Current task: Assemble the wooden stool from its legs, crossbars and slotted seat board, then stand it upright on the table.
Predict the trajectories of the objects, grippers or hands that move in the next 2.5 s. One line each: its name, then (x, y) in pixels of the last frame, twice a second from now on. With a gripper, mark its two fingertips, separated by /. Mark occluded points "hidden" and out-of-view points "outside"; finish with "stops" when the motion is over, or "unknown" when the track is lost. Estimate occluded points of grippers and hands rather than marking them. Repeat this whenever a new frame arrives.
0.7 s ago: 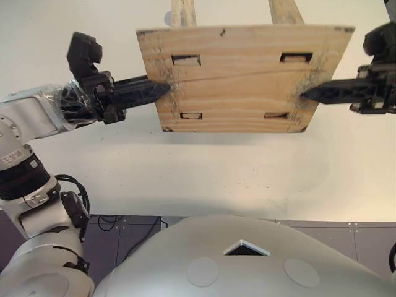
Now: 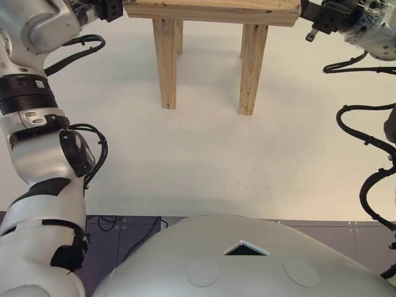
left gripper: outside outside (103, 40)/(103, 54) (125, 63)/(127, 68) (116, 67)/(118, 71) (101, 54)/(103, 59)
right gripper: outside outside (325, 36)/(323, 45) (298, 41)/(299, 46) (294, 40)/(294, 45) (285, 46)/(285, 51)

